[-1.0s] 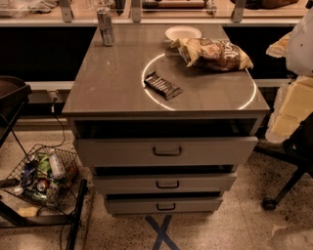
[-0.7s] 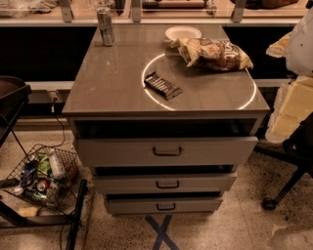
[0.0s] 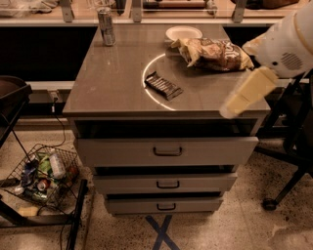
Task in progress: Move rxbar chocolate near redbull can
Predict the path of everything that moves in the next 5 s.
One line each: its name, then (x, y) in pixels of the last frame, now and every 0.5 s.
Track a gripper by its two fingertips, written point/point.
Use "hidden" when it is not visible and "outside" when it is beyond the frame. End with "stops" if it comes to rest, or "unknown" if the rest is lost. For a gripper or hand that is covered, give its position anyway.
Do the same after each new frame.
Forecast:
dark chocolate rxbar: (163, 86) (163, 86) (163, 86) (163, 86) (163, 86) (163, 86) (163, 86) (163, 86) (163, 86) (153, 92) (153, 91)
robot gripper: (225, 114)/(244, 47) (209, 103)/(233, 46) (193, 92)/(222, 44) (179, 86)/(211, 45) (168, 89)/(201, 52) (158, 93)/(192, 60) (150, 97)/(183, 64) (144, 102)/(178, 69) (142, 100)/(167, 75) (144, 93)/(155, 82) (145, 92)/(154, 82)

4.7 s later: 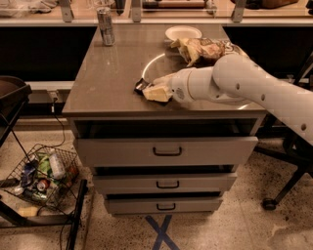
dark chocolate rxbar: (153, 91) (153, 91) (153, 74) (150, 47) (142, 27) (137, 17) (134, 16) (134, 19) (133, 22) (131, 29) (130, 33)
robot gripper: (144, 92)/(154, 82) (145, 91)/(154, 82) (144, 74)/(154, 64) (141, 46)/(150, 37) (133, 26)/(142, 17) (127, 15)/(136, 6) (125, 14)/(134, 6) (124, 16)/(133, 9) (123, 19)/(132, 12) (122, 26)/(130, 19) (121, 31)/(129, 25)

